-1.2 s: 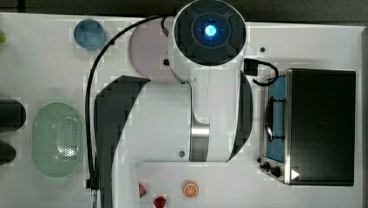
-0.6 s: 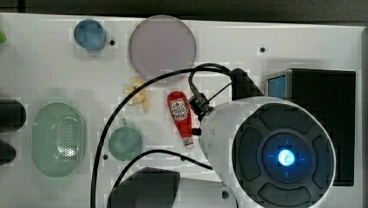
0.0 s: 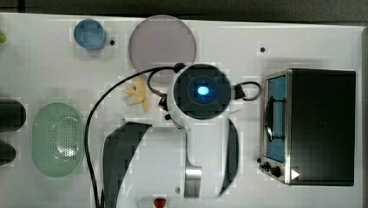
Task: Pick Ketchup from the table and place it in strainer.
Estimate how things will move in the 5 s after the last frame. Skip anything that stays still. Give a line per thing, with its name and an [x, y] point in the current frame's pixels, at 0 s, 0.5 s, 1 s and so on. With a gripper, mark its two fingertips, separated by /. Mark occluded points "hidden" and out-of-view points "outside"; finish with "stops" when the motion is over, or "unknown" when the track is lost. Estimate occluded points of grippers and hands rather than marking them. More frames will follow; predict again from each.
red ketchup bottle: hidden [181, 118] [181, 118] [181, 118] [181, 118] [183, 116] [188, 112] hidden [135, 126] [99, 128] [63, 128]
gripper: [205, 124]/[174, 110] [201, 119]/[172, 120] [204, 110]/[178, 113] [197, 115]/[174, 120] [194, 117]/[173, 121] [191, 117]/[176, 121] [202, 115]/[183, 118] [203, 111]/[180, 114] [157, 117]/[134, 119] [93, 130]/[71, 132] [67, 132]/[46, 132]

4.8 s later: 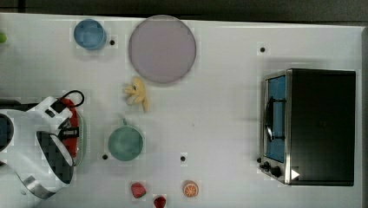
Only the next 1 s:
red ketchup bottle: [68, 130] [61, 127] [64, 129]
gripper: [73, 132]/[52, 134] [65, 130]/[45, 128] [73, 139]/[47, 136]

